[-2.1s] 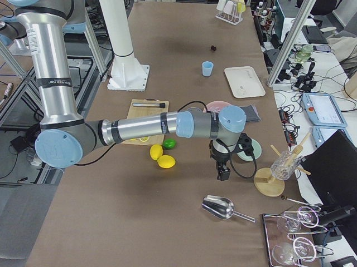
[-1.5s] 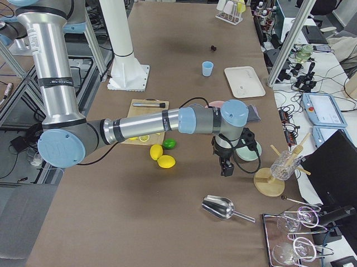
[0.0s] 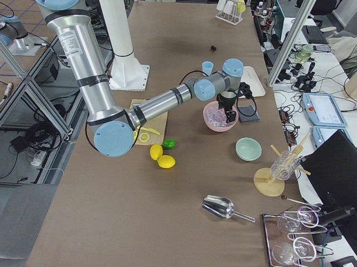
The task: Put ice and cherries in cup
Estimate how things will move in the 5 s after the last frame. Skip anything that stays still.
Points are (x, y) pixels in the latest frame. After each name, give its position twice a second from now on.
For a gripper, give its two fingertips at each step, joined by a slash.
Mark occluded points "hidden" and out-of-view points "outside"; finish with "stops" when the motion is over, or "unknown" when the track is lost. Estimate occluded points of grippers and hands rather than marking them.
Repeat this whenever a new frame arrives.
robot's right gripper: (221, 110)/(228, 122) (215, 107)/(226, 117) (215, 112)/(227, 118) (214, 115)/(226, 121) (212, 115)/(225, 122) (211, 117)/(223, 123) (210, 118)/(222, 125) (210, 119)/(221, 125) (210, 120)/(220, 125) (211, 120)/(218, 124) (212, 118)/(219, 122)

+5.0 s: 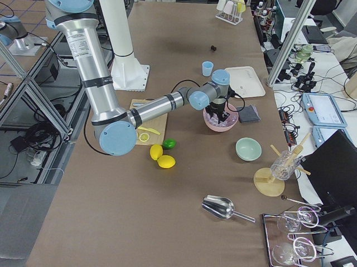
clear ice cube: (215, 120) (212, 96) (208, 72) (207, 61) (207, 63) (207, 64) (207, 65) hidden hidden hidden hidden
robot's right gripper: (212, 119)/(219, 123) (217, 106)/(223, 110) (211, 72)/(216, 76) (205, 56)/(209, 60) (205, 58)/(209, 62) (206, 59)/(210, 63) (207, 59)/(212, 64) (212, 59)/(219, 65) (220, 78)/(232, 83) (223, 98)/(237, 103) (218, 111)/(232, 115)

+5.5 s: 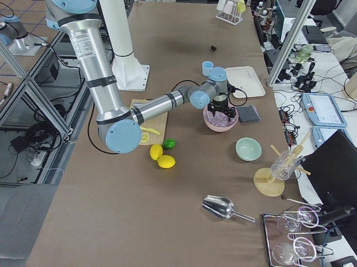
robot's right gripper: (215, 116)/(229, 120) (213, 116)/(227, 120) (210, 117)/(224, 123) (209, 118)/(223, 124) (209, 118)/(223, 124) stops

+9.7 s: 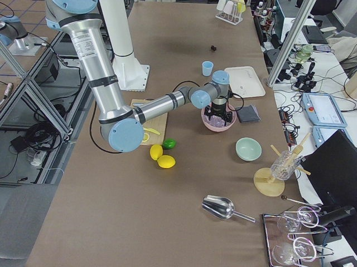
clear ice cube: (218, 123) (218, 123) (219, 125) (220, 125) (220, 124) (220, 116) (216, 94) (212, 77) (209, 69) (206, 60) hidden
robot's right gripper: (210, 121)/(225, 125) (211, 123)/(225, 127) (212, 124)/(226, 128) (216, 126)/(223, 128) (217, 126)/(223, 128) (219, 118)/(225, 120) (217, 97)/(222, 99) (210, 70)/(214, 73) (207, 59)/(210, 62) stops

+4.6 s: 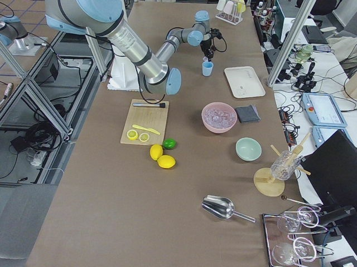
robot's left gripper: outside outside outside outside (217, 18)/(214, 23) (218, 34)/(214, 40) (215, 41)/(212, 46) (213, 45)/(210, 50) (214, 45)/(212, 49) stops
robot's right gripper: (207, 58)/(209, 61) (207, 59)/(210, 62) (206, 58)/(212, 63) (217, 57)/(224, 67) (226, 85)/(236, 98) (214, 135)/(226, 151) (198, 163)/(212, 179) (200, 163)/(214, 179) (200, 165)/(214, 181) (198, 167)/(212, 183) (198, 169)/(211, 185)

